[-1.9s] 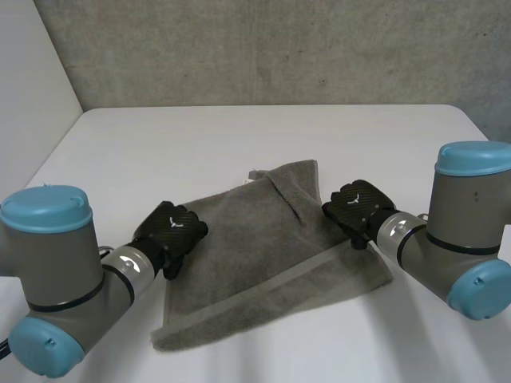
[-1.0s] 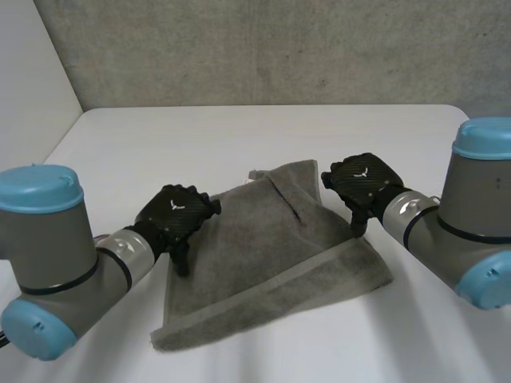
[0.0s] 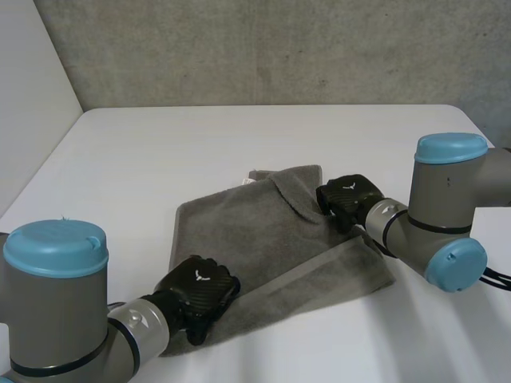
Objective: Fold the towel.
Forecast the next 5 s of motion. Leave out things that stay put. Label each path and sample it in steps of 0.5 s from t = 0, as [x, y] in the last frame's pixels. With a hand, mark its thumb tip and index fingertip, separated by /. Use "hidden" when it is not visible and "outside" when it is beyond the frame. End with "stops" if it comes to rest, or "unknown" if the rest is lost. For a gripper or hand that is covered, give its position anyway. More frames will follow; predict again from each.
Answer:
gray towel: [268, 255] [270, 249] [270, 249] [289, 181] [243, 202] [213, 238] [221, 244] [229, 245] [239, 130] [244, 145] [243, 207]
left robot hand: [196, 341]/[235, 290] [208, 353]/[248, 288] [200, 346]/[232, 293] [187, 197]/[208, 149] [138, 155]/[149, 126] [126, 206]/[139, 176] [154, 270]/[176, 221] [178, 305]/[203, 250] [146, 124]/[158, 99] [144, 153]/[151, 124] [152, 253]/[165, 207]
right robot hand: [342, 230]/[323, 209] [354, 206]/[335, 184] [351, 217]/[331, 191] [384, 120]/[362, 86] [312, 178]/[287, 149] [281, 246]/[254, 221] [323, 253]/[296, 225] [355, 244]/[329, 214] [375, 117]/[362, 91] [376, 173]/[354, 147] [365, 256]/[335, 223]

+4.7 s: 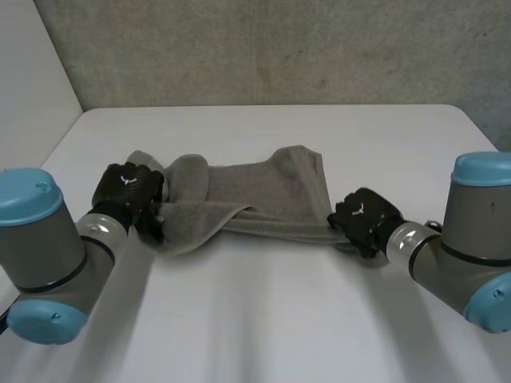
gray towel: [244, 203] [243, 210] [242, 215] [241, 214] [236, 208] [233, 209] [233, 211] [233, 211] [238, 206] [253, 203] [272, 203]
left robot hand: [157, 239]/[163, 199] [148, 263]/[167, 213] [140, 285]/[171, 228] [133, 294]/[170, 248] [119, 272]/[146, 244] [89, 254]/[112, 215] [103, 271]/[134, 223] [111, 277]/[139, 236] [112, 259]/[136, 228] [114, 211]/[136, 181] [121, 152]/[139, 122]
right robot hand: [366, 254]/[334, 226] [364, 258]/[335, 222] [364, 260]/[338, 221] [369, 250]/[346, 228] [381, 230]/[363, 213] [398, 213]/[384, 193] [397, 216]/[381, 196] [397, 218]/[381, 197] [403, 205]/[387, 183] [417, 174]/[398, 149] [432, 138]/[409, 108]

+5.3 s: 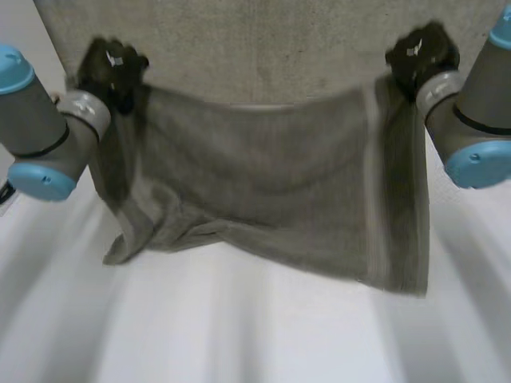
gray towel: [267, 180] [240, 70] [259, 178] [257, 178] [261, 180] [276, 185] [279, 215] [279, 227] [302, 231] [330, 234] [358, 237]
left robot hand: [125, 109]/[142, 77] [106, 61]/[119, 24] [134, 236]/[158, 204] [119, 242]/[141, 210] [100, 229]/[123, 193] [75, 190]/[104, 142] [118, 192]/[140, 158] [133, 198]/[158, 146] [136, 204]/[163, 144] [140, 212]/[167, 147] [143, 219]/[172, 149]
right robot hand: [407, 94]/[392, 66] [417, 73]/[398, 36] [409, 211]/[389, 184] [419, 209]/[400, 178] [447, 193]/[429, 158] [500, 159]/[485, 118] [462, 189]/[446, 159] [436, 186]/[423, 133] outside outside outside

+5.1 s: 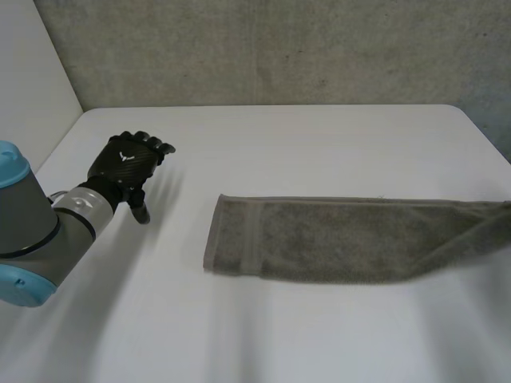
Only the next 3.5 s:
gray towel: [363, 238] [322, 236] [297, 235] [300, 232] [288, 230] [267, 233] stops
left robot hand: [144, 220]/[172, 150] [159, 216]/[188, 145] [201, 216]/[235, 139] [230, 232]/[261, 156] [199, 223]/[220, 144] [187, 208]/[201, 127] [225, 228]/[242, 151] [235, 260]/[252, 194]
right robot hand: outside outside [327, 237]/[300, 170] [388, 256]/[374, 200] [332, 252]/[310, 216] [268, 262]/[238, 211] [309, 244]/[289, 174] [307, 259]/[289, 197]

